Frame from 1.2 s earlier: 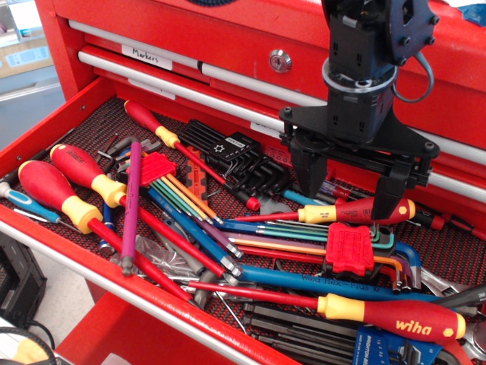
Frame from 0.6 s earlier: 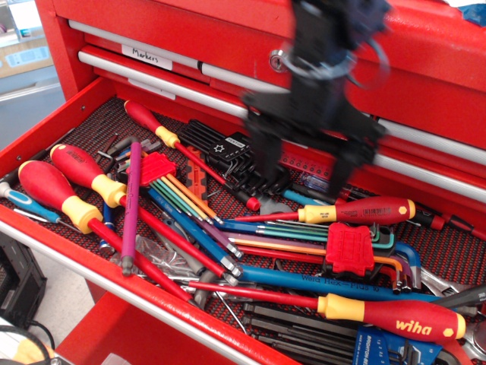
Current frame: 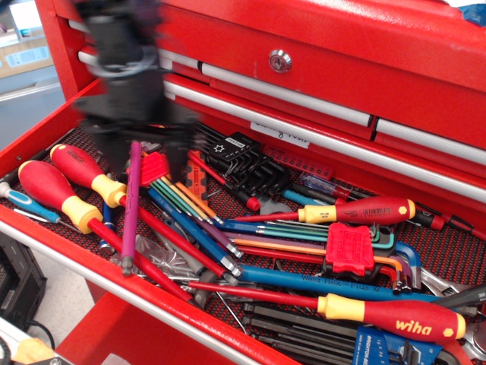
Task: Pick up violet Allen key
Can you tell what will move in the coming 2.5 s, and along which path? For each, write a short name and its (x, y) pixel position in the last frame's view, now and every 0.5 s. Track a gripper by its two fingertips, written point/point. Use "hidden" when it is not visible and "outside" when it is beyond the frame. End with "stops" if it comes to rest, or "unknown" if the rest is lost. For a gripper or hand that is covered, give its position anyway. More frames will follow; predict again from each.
violet Allen key: (131, 202) (131, 202) (132, 202) (133, 202) (133, 198) (132, 152)
black gripper: (118, 173)/(177, 179) (93, 196)/(143, 205) (104, 211)/(143, 217) (115, 227)/(143, 230) (112, 222)/(134, 227) (113, 169)/(136, 174)

